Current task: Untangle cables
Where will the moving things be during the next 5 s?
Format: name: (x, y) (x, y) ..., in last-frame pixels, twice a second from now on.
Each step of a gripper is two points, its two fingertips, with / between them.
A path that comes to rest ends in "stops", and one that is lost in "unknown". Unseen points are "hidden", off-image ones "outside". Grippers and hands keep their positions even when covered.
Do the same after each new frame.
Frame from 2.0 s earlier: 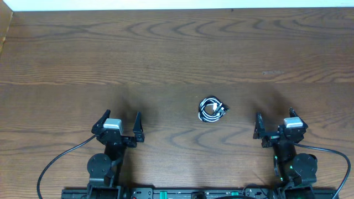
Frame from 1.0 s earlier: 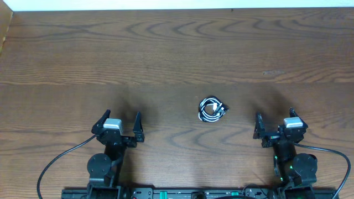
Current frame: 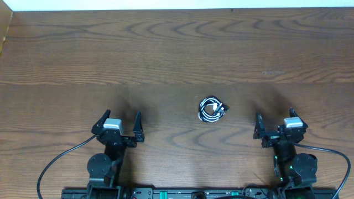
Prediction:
left gripper: (108, 110)/(139, 112) (109, 111)/(139, 111) (110, 111)/(139, 111) (111, 112)/(139, 111) (113, 107)/(141, 107) (113, 105)/(141, 107) (121, 105)/(145, 109) (156, 96)/(178, 102) (184, 98)/(201, 106) (196, 102)/(208, 109) (201, 105)/(207, 109)
right gripper: (258, 112)/(291, 108) (258, 112)/(291, 108) (258, 112)/(291, 108) (258, 112)/(291, 108) (256, 114)/(287, 111) (253, 115)/(283, 113) (250, 110)/(279, 108) (246, 110)/(276, 108) stops

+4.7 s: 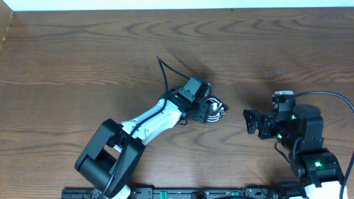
white cable: (211, 110) (213, 112) (211, 117) (213, 120) (218, 121) (225, 121) (226, 120) (227, 120) (226, 117) (224, 114) (222, 111)
black cable: (213, 109) (214, 112) (212, 117) (213, 120) (216, 122) (218, 121) (223, 119) (224, 119) (223, 116) (221, 113) (219, 109)
left gripper: (198, 103)/(207, 109) (204, 106)/(207, 108) (207, 113)/(209, 115) (207, 117)/(208, 119) (205, 119)/(206, 122) (201, 118)/(202, 121) (220, 111)/(218, 115) (228, 115)/(229, 121) (223, 113)/(223, 118) (217, 111)/(216, 115) (211, 110)/(211, 113)
right gripper: (244, 111)/(274, 109) (244, 112)/(274, 110) (236, 117)/(261, 112) (232, 120)/(249, 115) (230, 122)/(239, 118) (233, 122)/(234, 119) (230, 122)/(231, 119) (230, 121)/(231, 118) (228, 119)/(229, 116) (227, 116)/(228, 114) (225, 114)/(226, 112)

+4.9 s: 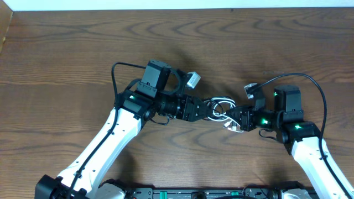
white cable: (222, 112) (219, 107) (216, 103) (214, 99) (213, 96) (212, 97) (213, 97) (212, 104) (210, 108) (207, 111) (205, 115)
black cable: (220, 111) (216, 104) (213, 99) (212, 94) (213, 91) (212, 94) (213, 94) (211, 101) (210, 106) (208, 111) (208, 115)
left gripper: (212, 110)/(212, 113) (208, 110)/(207, 113) (202, 108)/(202, 110) (194, 96)/(194, 98) (193, 86)/(192, 90) (189, 77)/(181, 89) (205, 80)/(196, 95) (199, 92)/(195, 99) (191, 98)/(191, 100) (181, 94)/(181, 96) (173, 94)/(175, 97)
right gripper: (226, 114)/(226, 112) (223, 112)/(223, 109) (221, 109)/(221, 107) (220, 107)/(221, 104) (220, 105)/(221, 102) (220, 105)/(221, 102) (220, 105)/(221, 102) (220, 111)/(221, 109) (221, 117)/(222, 115) (223, 122)/(224, 119) (224, 124)/(224, 121)

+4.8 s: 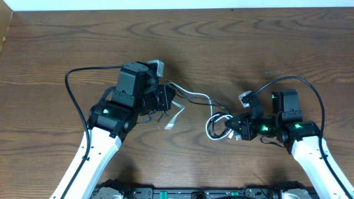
white cable: (205, 113) (205, 118) (205, 122) (201, 126) (196, 127) (191, 126) (192, 125) (199, 120) (206, 111) (207, 108) (200, 107)
black cable: (207, 114) (208, 117) (209, 121) (208, 123) (209, 123) (198, 125) (192, 128) (198, 127) (205, 122) (214, 121) (209, 123)
left gripper: (174, 92)/(175, 94) (172, 96)/(175, 100) (170, 101)/(174, 107) (184, 105)/(188, 112) (205, 115)/(207, 120) (209, 117)/(209, 120) (208, 119)/(208, 122) (211, 116)/(210, 119) (212, 108)/(212, 111) (208, 104)/(208, 107) (206, 112)/(206, 115)
right gripper: (225, 124)/(225, 122) (222, 124)/(223, 121) (220, 123)/(221, 121) (219, 123)/(220, 121) (219, 123)/(220, 121) (229, 123)/(236, 119) (229, 120)/(241, 114) (225, 123)/(235, 118) (226, 131)/(231, 128) (239, 138)/(240, 134) (234, 128)/(242, 122)

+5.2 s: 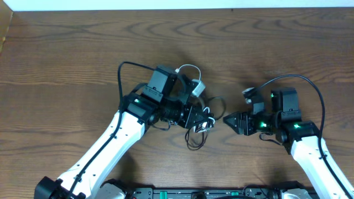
black cable: (202, 123) (202, 125) (200, 129) (199, 129) (196, 124) (192, 112) (195, 112) (199, 121) (193, 114) (193, 113) (197, 119)
left gripper: (209, 117)/(208, 119) (209, 122)/(208, 125) (211, 122)/(211, 125) (207, 116)/(207, 119) (196, 104)/(196, 107) (187, 94)/(187, 97) (198, 100)/(197, 103) (209, 112)/(209, 115) (191, 102)/(190, 105) (189, 102)/(189, 105) (200, 110)/(199, 113)
right gripper: (223, 120)/(235, 113) (215, 128)/(221, 117) (215, 128)/(217, 124) (213, 133)/(214, 130) (212, 139)/(212, 136) (213, 140)/(214, 137) (213, 127)/(220, 118) (213, 120)/(215, 116) (214, 137)/(214, 134) (211, 129)/(219, 122) (207, 123)/(215, 113)

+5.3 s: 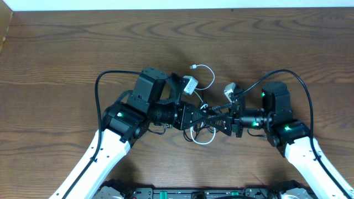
white cable: (203, 111) (198, 111) (194, 111) (189, 107) (181, 106) (199, 108) (220, 113) (233, 116) (231, 116) (222, 114) (206, 106)
black cable: (200, 123) (198, 120) (198, 117) (194, 110) (180, 106) (197, 112) (206, 111) (205, 111) (183, 110) (158, 108) (154, 108)
left gripper: (207, 115)/(206, 118) (197, 108)/(196, 111) (186, 101)/(186, 104) (176, 95)/(177, 97) (189, 98)/(188, 101) (212, 107)/(211, 110) (208, 108)/(207, 111) (185, 101)/(185, 103) (156, 88)/(156, 91) (143, 77)/(143, 79) (184, 78)/(184, 81)
right gripper: (204, 120)/(211, 109) (204, 131)/(208, 124) (206, 139)/(206, 136) (211, 135)/(213, 132) (208, 119)/(217, 112) (202, 114)/(211, 105) (237, 124)/(239, 120) (269, 131)/(271, 128) (283, 131)/(285, 128) (280, 127)/(282, 123) (241, 103)/(248, 99)

